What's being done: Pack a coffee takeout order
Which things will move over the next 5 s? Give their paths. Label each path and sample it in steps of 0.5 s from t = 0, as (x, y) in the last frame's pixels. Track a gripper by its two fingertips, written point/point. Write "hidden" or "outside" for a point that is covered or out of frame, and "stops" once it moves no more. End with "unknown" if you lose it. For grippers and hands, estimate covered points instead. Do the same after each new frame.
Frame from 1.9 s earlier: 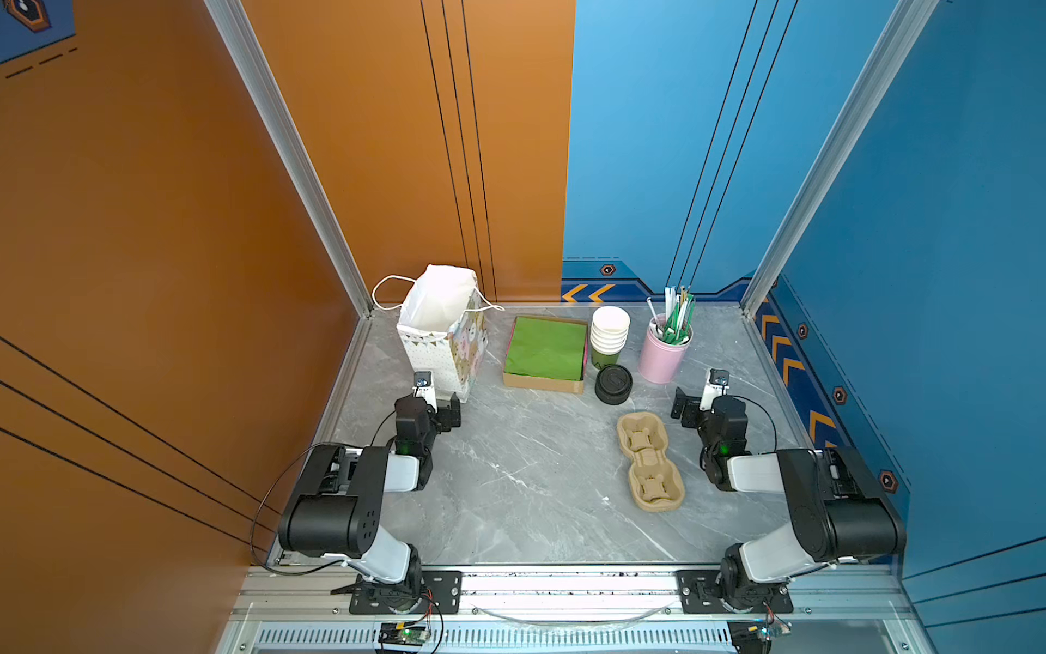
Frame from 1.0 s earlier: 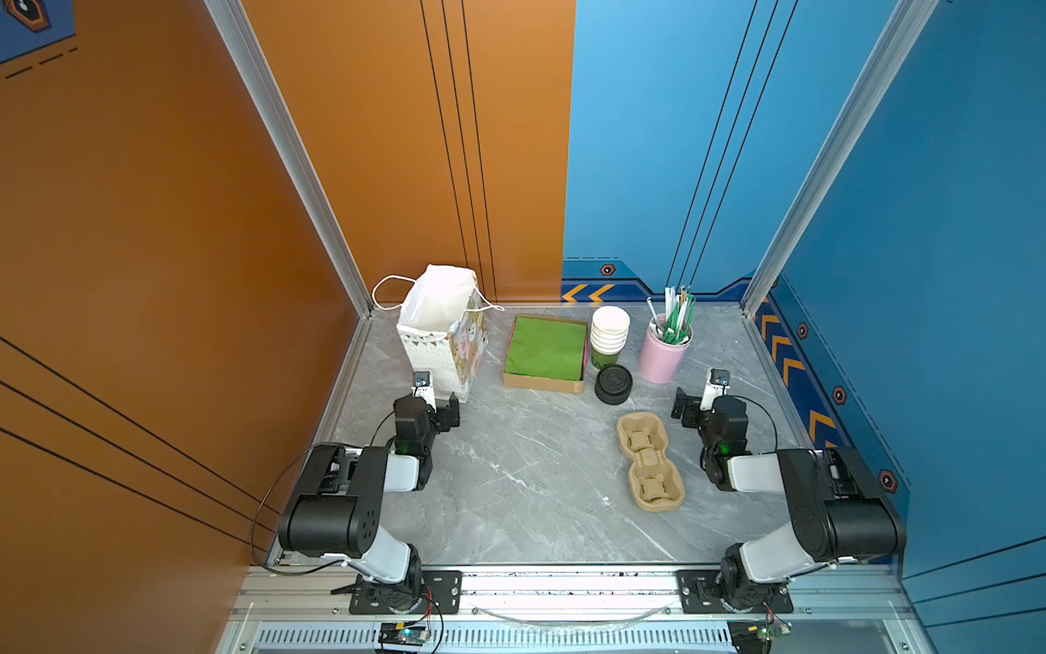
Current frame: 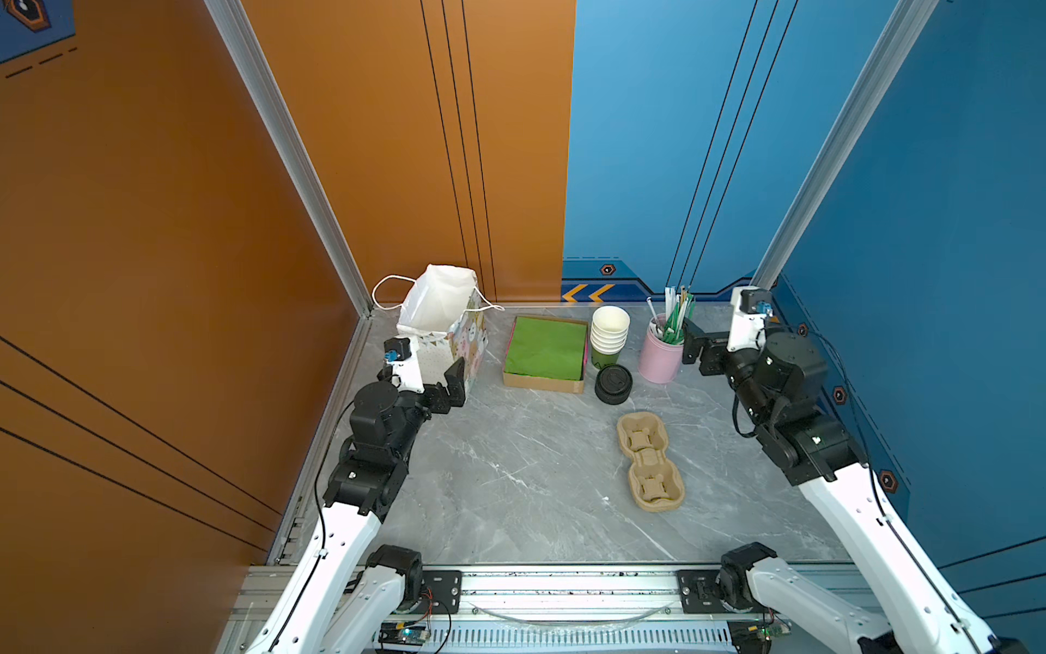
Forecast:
robot's left gripper: (419, 358)/(463, 361) (475, 394)/(511, 416) (471, 399)/(507, 421) (470, 399)/(507, 421) (470, 399)/(507, 421) (469, 400)/(506, 421) (469, 399)/(506, 420) (468, 399)/(505, 420) (467, 400)/(504, 419) stops
robot's right gripper: (683, 321)/(736, 317) (588, 337)/(620, 316) (594, 337)/(610, 325) (600, 329)/(605, 325) (599, 329)/(602, 327) (602, 326)/(603, 325) (605, 312)/(606, 311) (612, 291)/(613, 290) (587, 333)/(588, 332) (564, 441)/(565, 440) (558, 458)/(559, 456)

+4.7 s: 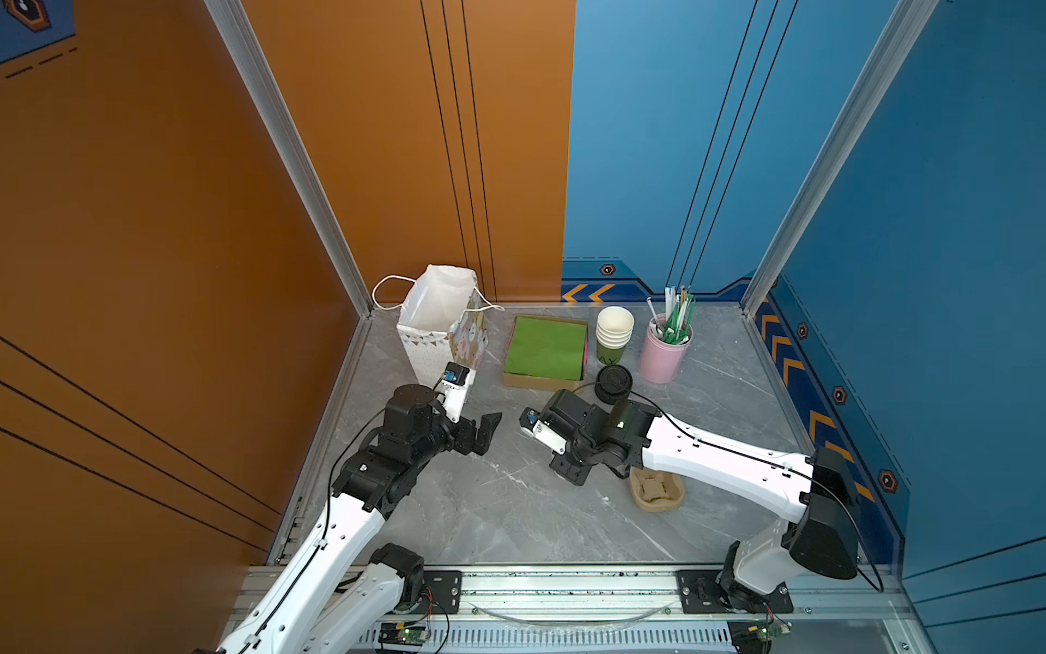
robot's right gripper: (560, 458)/(560, 456) (555, 458)/(556, 457) (554, 468)/(558, 462) (546, 438)/(571, 408) (604, 366)/(646, 356) (594, 380)/(631, 370) (600, 384)/(632, 375) (601, 383)/(628, 376) (602, 381)/(628, 374) (604, 371)/(632, 365) (605, 373)/(632, 369)

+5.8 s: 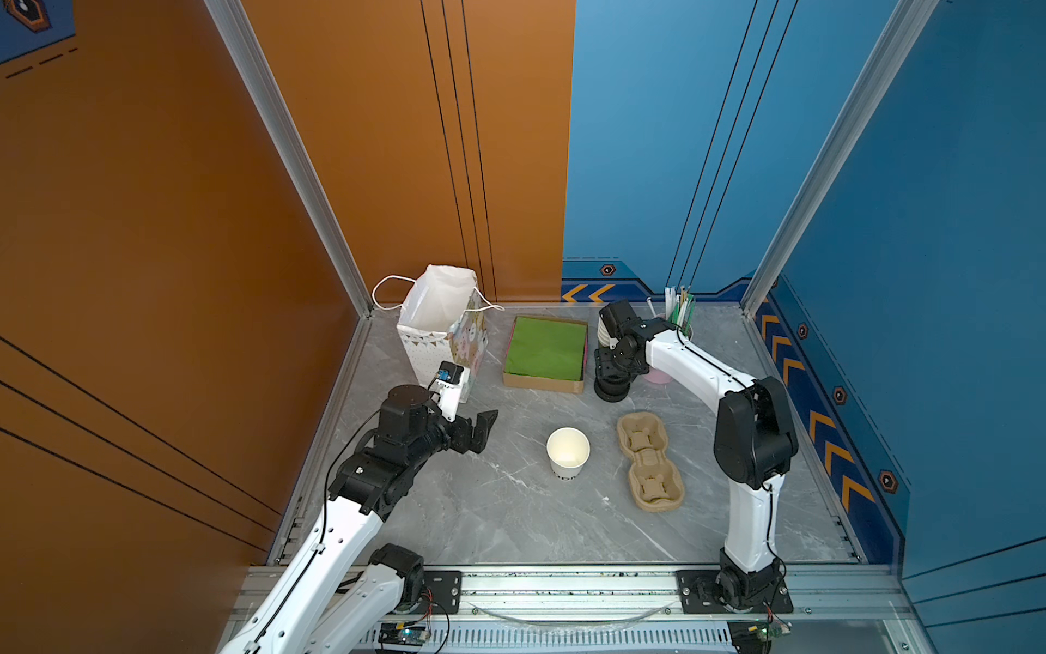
black plastic lid: (613, 371) (608, 348) (593, 356) (587, 358) (596, 359) (587, 382) (580, 400) (584, 404) (588, 408) stops
black plastic lid: (613, 374) (606, 350) (591, 358) (584, 360) (492, 409) (457, 427) (448, 432) stops
robot's left gripper: (456, 397)/(495, 413) (493, 382)/(521, 389) (553, 361)/(559, 359) (568, 350)/(570, 349) (560, 347)/(562, 345) (504, 367)/(522, 365) (456, 403)/(486, 400) (421, 426)/(460, 419) (425, 420)/(462, 413) (426, 430)/(462, 421) (431, 431)/(461, 423)
robot's right gripper: (601, 369)/(629, 366) (598, 349)/(627, 348) (585, 357)/(609, 362) (579, 355)/(600, 363) (583, 357)/(605, 366) (587, 375)/(613, 376) (561, 421)/(588, 407) (566, 419)/(593, 405) (576, 414)/(603, 401) stops

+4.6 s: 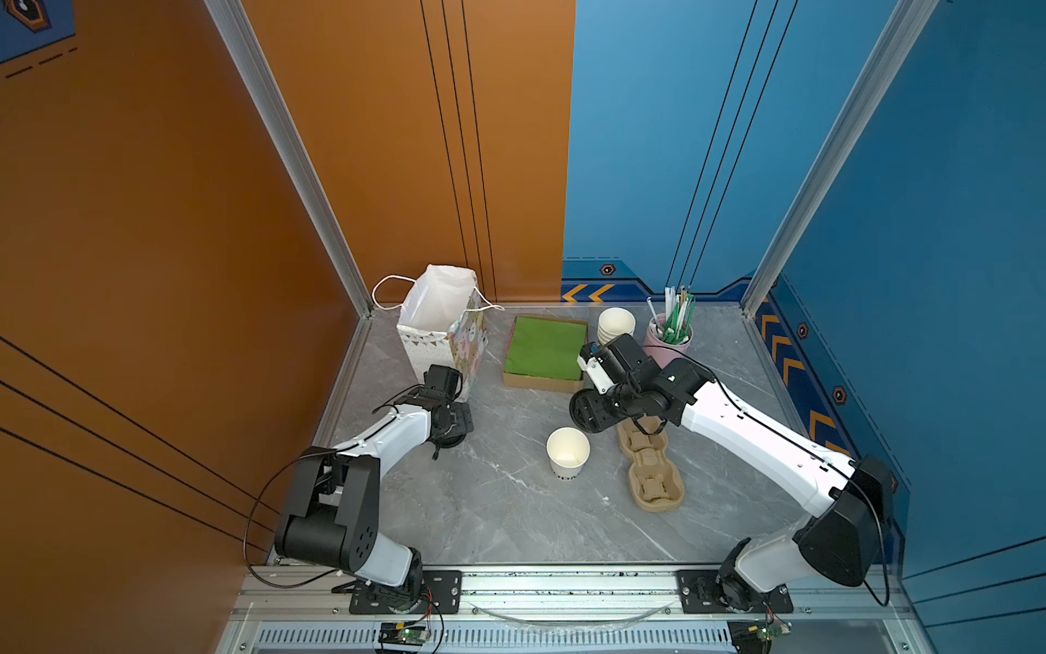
black plastic lid: (590, 410) (590, 410) (592, 410) (594, 409) (608, 404) (633, 401) (650, 395) (660, 394) (665, 394) (667, 394) (651, 397)
black plastic lid: (448, 432) (448, 430) (453, 426) (458, 422) (479, 415) (535, 379) (575, 366) (602, 370) (616, 374) stops
robot's left gripper: (428, 430)/(463, 421) (432, 432)/(461, 424) (433, 432)/(461, 424) (436, 431)/(462, 423) (463, 416)/(489, 411) (519, 375)/(545, 374) (570, 360)/(594, 360) (596, 364)/(620, 365) (605, 370)/(630, 374) (599, 372)/(631, 377) (563, 338)/(604, 347)
robot's right gripper: (578, 416)/(605, 403) (578, 417)/(605, 404) (578, 417)/(605, 404) (579, 417)/(606, 404) (595, 408)/(624, 397) (620, 405)/(650, 398) (640, 394)/(672, 389) (650, 393)/(682, 391) (654, 395)/(686, 393) (654, 396)/(686, 394) (637, 400)/(668, 395)

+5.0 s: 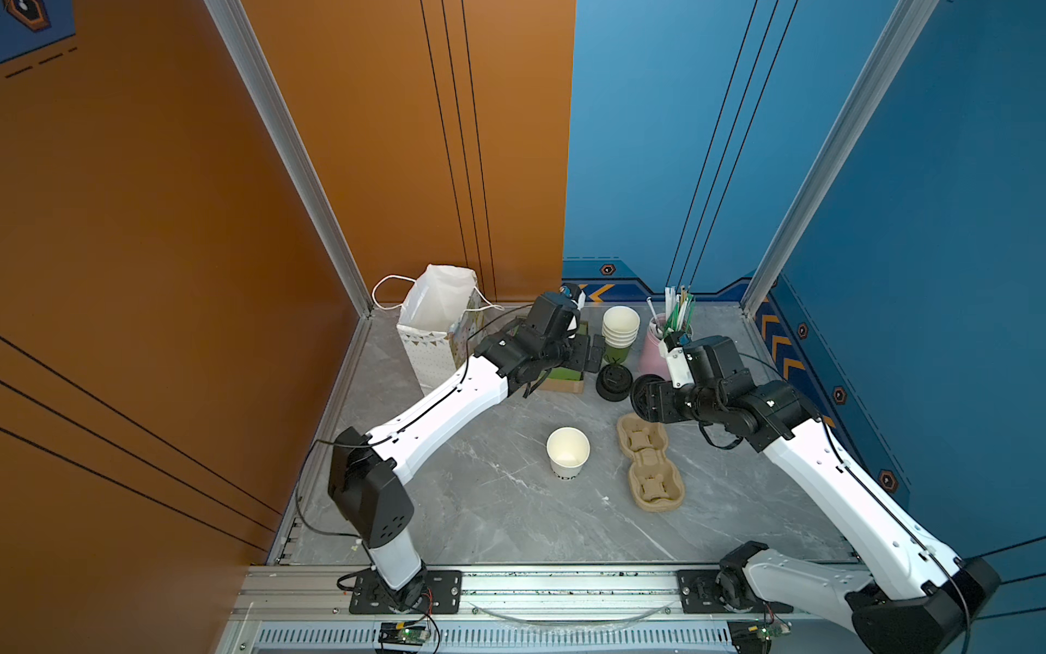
black plastic lid: (651, 397) (593, 415) (583, 424) (574, 434) (570, 443) stops
robot's left gripper: (562, 338)/(604, 347) (493, 390)/(535, 399) (475, 402)/(516, 407) (474, 412)/(514, 415) stops
robot's right gripper: (637, 400)/(668, 395) (582, 421)/(611, 408) (572, 431)/(600, 416) (563, 440)/(590, 422) (561, 452)/(586, 432) stops

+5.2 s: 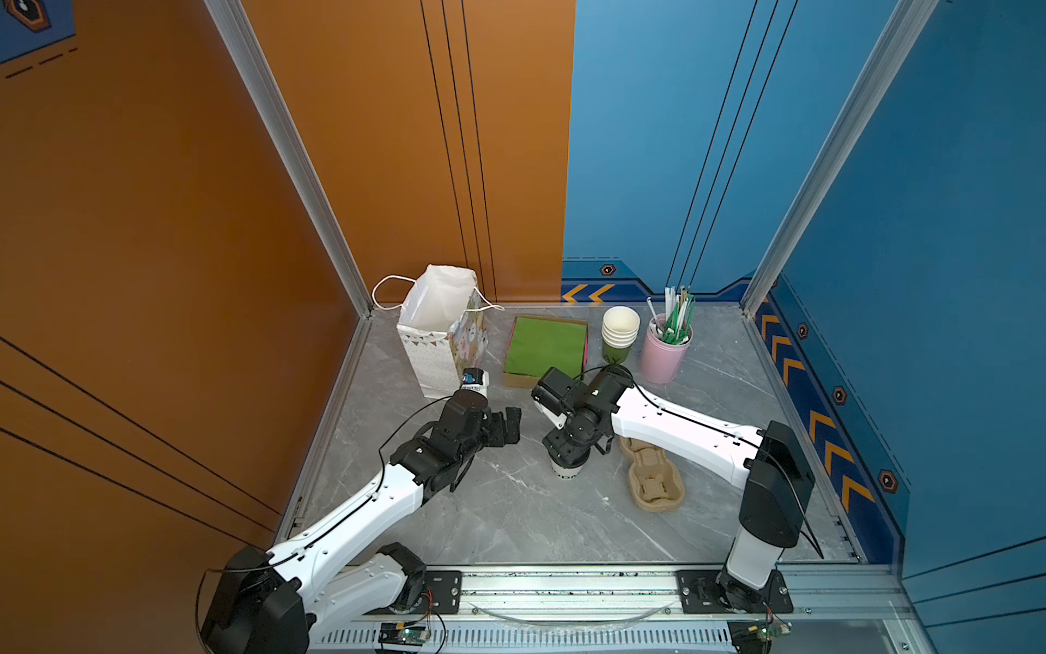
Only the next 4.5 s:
black plastic lid: (567, 446) (567, 448) (563, 449) (556, 452) stops
robot's right gripper: (557, 457)/(581, 436) (557, 460)/(581, 441) (554, 463)/(578, 445) (546, 467)/(571, 448) (539, 467)/(565, 447) (535, 465)/(562, 444) stops

